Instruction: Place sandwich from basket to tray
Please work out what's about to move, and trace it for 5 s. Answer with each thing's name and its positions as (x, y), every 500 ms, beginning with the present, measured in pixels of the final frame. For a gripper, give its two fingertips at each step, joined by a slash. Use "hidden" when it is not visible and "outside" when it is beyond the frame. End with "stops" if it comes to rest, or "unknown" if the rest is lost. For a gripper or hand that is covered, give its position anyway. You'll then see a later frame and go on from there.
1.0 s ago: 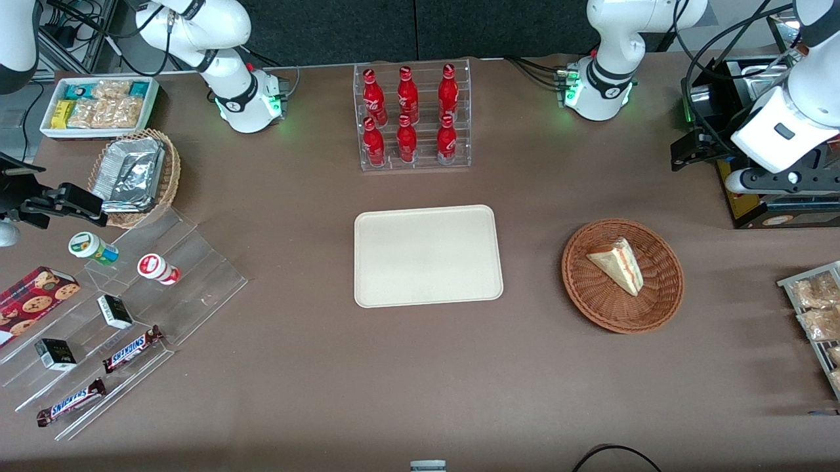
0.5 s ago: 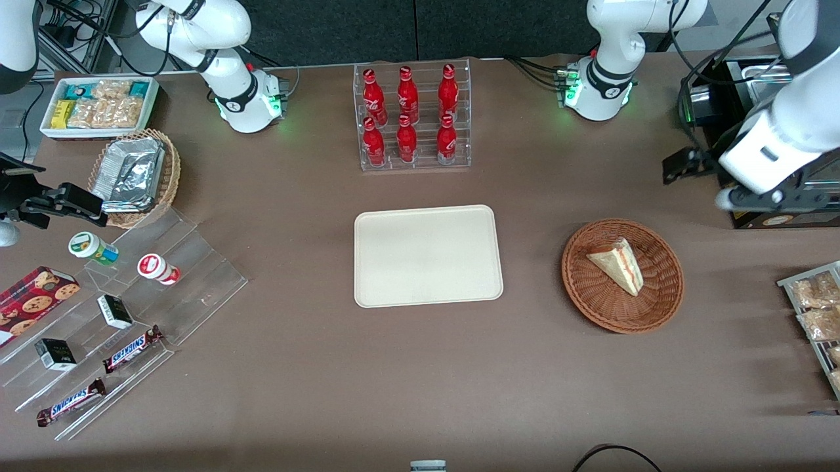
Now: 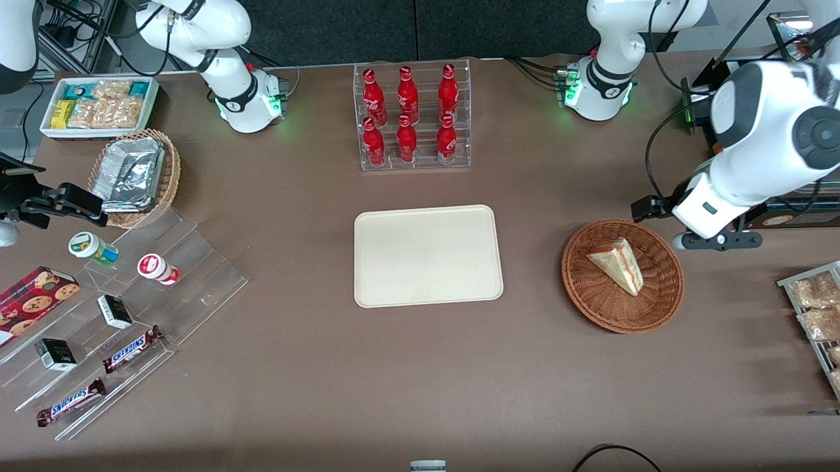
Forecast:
triangular sandwich: (618, 265) (618, 265) (618, 265) (618, 265) (618, 265) (618, 265) (618, 267) (606, 266) (539, 258) (460, 247) (436, 249)
gripper: (637, 219)/(680, 217) (632, 242)/(670, 234) (627, 257)/(658, 238) (619, 269)/(643, 245) (611, 267)/(633, 242) (607, 258)/(616, 248) (610, 258)/(614, 254) (605, 248)/(610, 244) (526, 229)/(532, 227) (455, 221)/(461, 220) (434, 227)/(440, 227)

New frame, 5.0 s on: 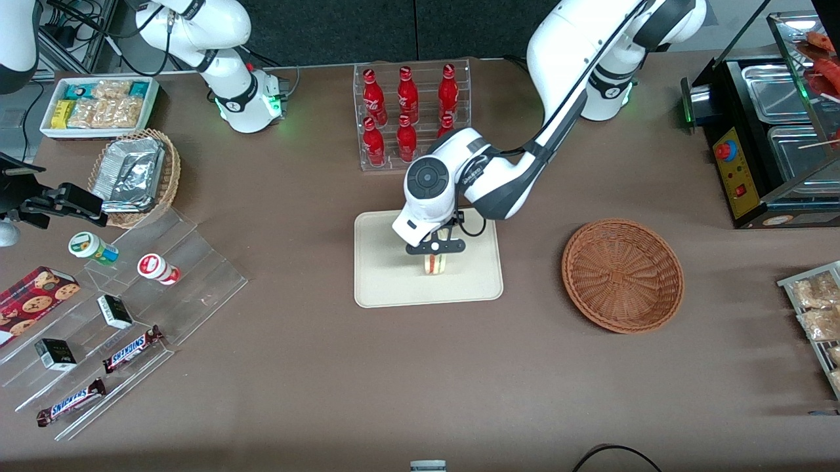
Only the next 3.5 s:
gripper: (434, 228)/(439, 228) (436, 241)/(441, 241) (431, 242)/(446, 241) (415, 247)/(451, 244) (434, 248)/(472, 246) (492, 257)/(536, 254) (569, 253)/(616, 254) (643, 192)/(694, 197)

